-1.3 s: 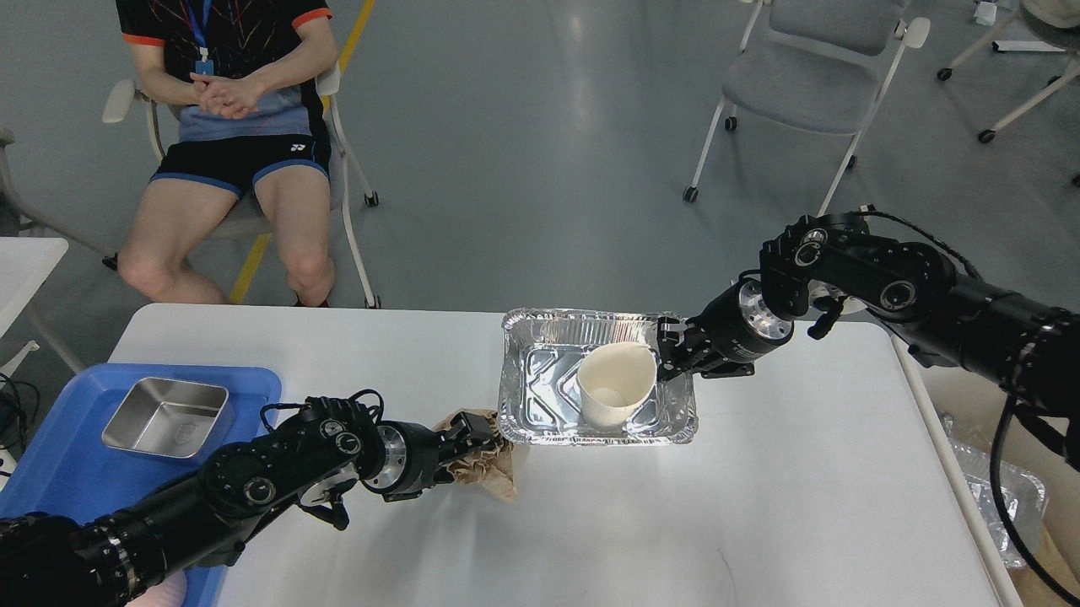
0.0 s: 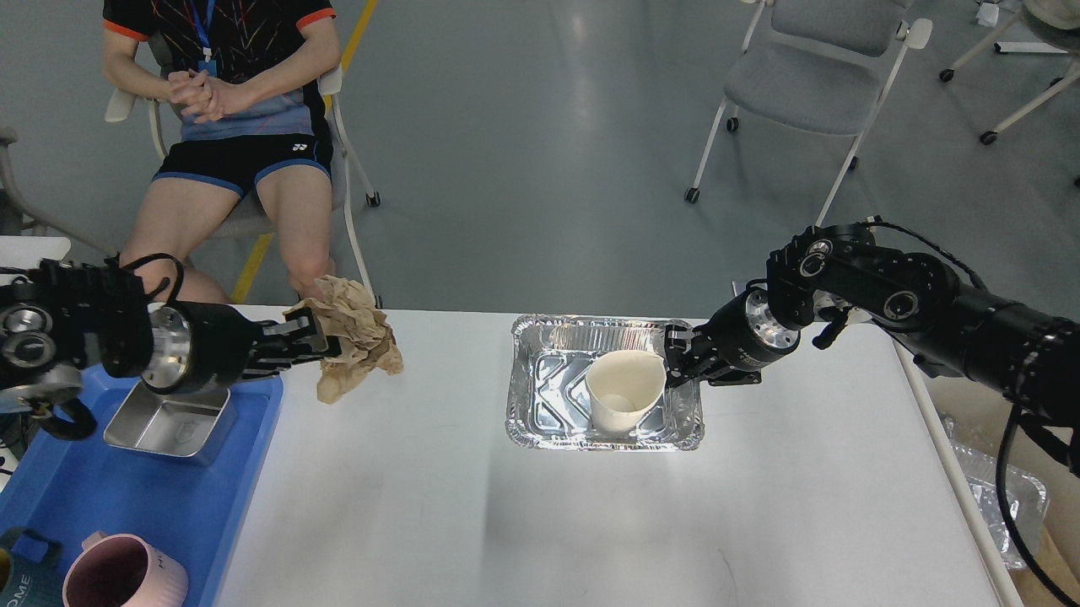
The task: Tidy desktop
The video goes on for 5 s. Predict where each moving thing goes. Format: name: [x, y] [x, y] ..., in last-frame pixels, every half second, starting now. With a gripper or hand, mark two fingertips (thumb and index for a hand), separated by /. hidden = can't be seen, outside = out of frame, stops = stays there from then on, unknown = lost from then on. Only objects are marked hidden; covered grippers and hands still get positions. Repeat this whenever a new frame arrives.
crumpled brown paper: [351, 337] [353, 259] [491, 288] [575, 339] [584, 374] [589, 390] [646, 374] [745, 358] [975, 359] [1037, 427] [995, 512]
aluminium foil tray: [606, 383] [606, 383] [613, 383] [618, 383] [615, 381] [615, 378] [674, 361] [770, 345] [976, 353] [1041, 424] [1016, 516]
white paper cup: [624, 390] [625, 389] [633, 389] [650, 407] [670, 420] [678, 422] [734, 408] [821, 395] [1003, 401] [1050, 471] [1014, 555]
hand on the left: [202, 74]/[221, 96] [215, 89]/[234, 107] [218, 94]/[236, 109] stops
hand on the right: [181, 74]/[172, 91] [188, 89]/[178, 105] [197, 94]/[186, 110] stops
robot's left gripper: [328, 339]/[328, 339] [289, 241]/[289, 241] [533, 305]/[533, 305] [574, 339]/[535, 357] [555, 287]/[519, 325] [336, 206]/[378, 254] [266, 243]/[313, 284] [288, 253]/[333, 296] [295, 259]/[341, 305] stops
robot's right gripper: [666, 380]/[666, 380] [665, 379]/[665, 379] [673, 378]/[673, 378] [677, 378]/[677, 378] [677, 377]/[677, 377] [677, 375]/[677, 375] [691, 367]/[691, 367] [896, 355]/[896, 355] outside outside outside

